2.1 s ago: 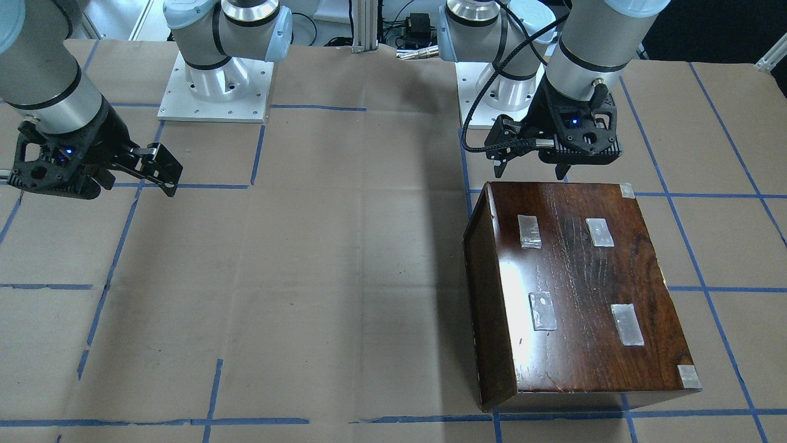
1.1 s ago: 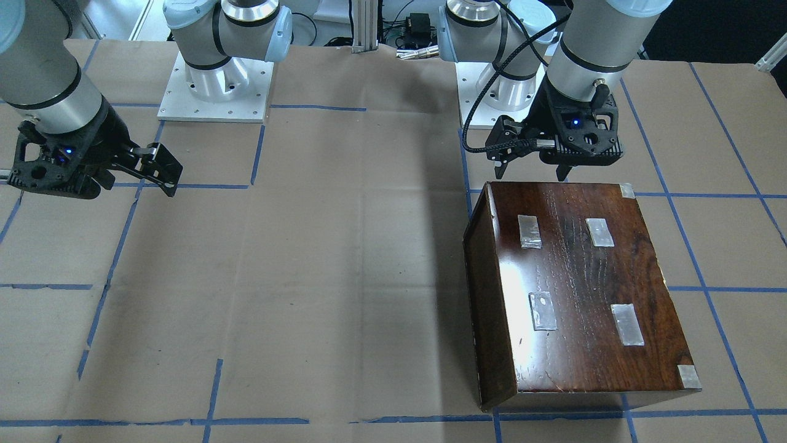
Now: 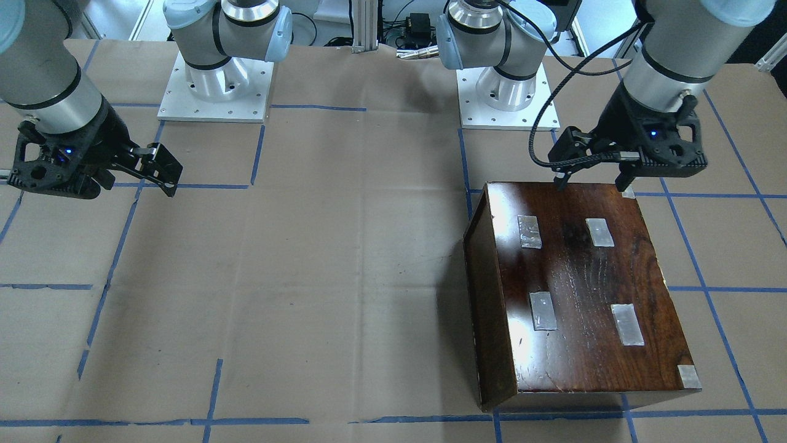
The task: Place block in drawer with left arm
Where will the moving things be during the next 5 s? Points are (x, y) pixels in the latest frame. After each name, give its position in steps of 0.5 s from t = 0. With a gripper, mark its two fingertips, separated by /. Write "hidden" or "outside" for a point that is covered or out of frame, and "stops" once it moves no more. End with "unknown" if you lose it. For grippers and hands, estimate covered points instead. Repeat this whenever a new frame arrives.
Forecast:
robot's left gripper: (621, 188)/(566, 186) (682, 196)/(629, 192) (720, 210)/(673, 204) (736, 235)/(695, 227) (725, 248)/(689, 240) (709, 259)/(676, 250) (696, 271)/(664, 262) (690, 280)/(659, 271) (684, 290)/(654, 281) (686, 293)/(655, 284) (696, 294)/(664, 286)

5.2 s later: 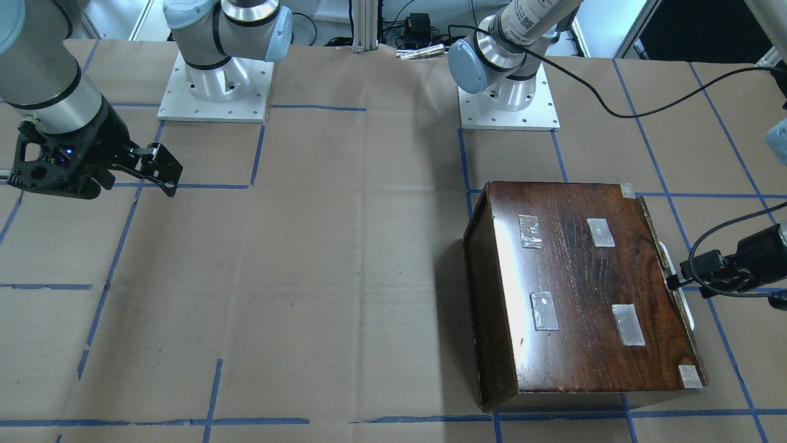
light wooden drawer with dark front: (594, 290) (611, 290) (623, 290) (633, 290) (643, 290) (653, 289) stops
robot's left gripper: (699, 294)/(667, 286) (714, 292)/(681, 285) (735, 295)/(702, 288) (740, 294)/(707, 287) (755, 292)/(720, 286) (764, 288)/(728, 282) (779, 287)/(741, 280) outside/(774, 279) outside outside outside

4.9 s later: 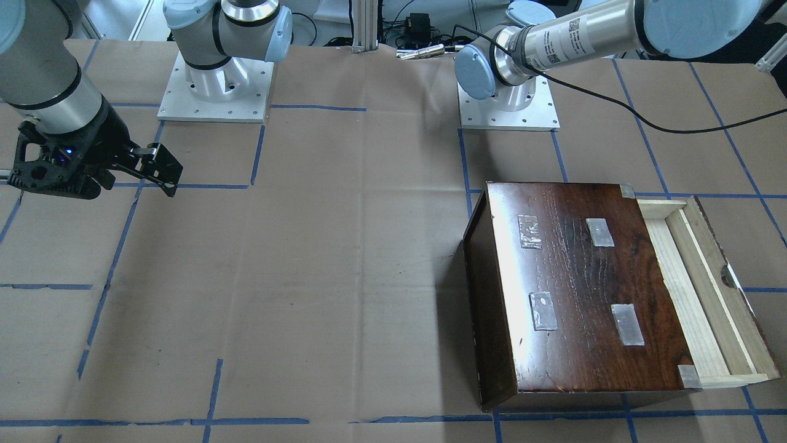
yellow block: hidden hidden hidden hidden hidden hidden hidden hidden hidden (786, 235) (750, 232)
robot's left gripper: outside outside outside outside outside outside outside outside outside outside (756, 229)/(727, 228)

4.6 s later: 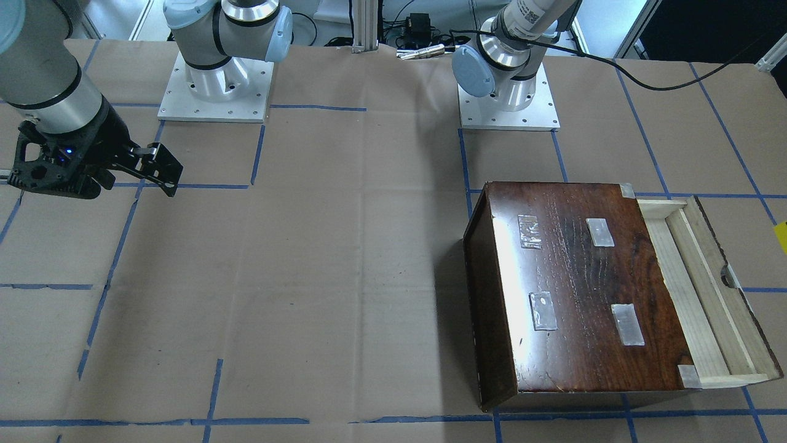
yellow block: (786, 235) (742, 232) (699, 229) (685, 238) (677, 243) (670, 247) stops
robot's left gripper: outside (744, 228)/(716, 227) (709, 222)/(681, 222) (693, 234)/(666, 233) (687, 240)/(660, 240) (698, 244)/(661, 243) (724, 235)/(675, 235) (730, 211)/(679, 214) (689, 189)/(638, 194) (620, 177)/(567, 183) (568, 170)/(512, 172)

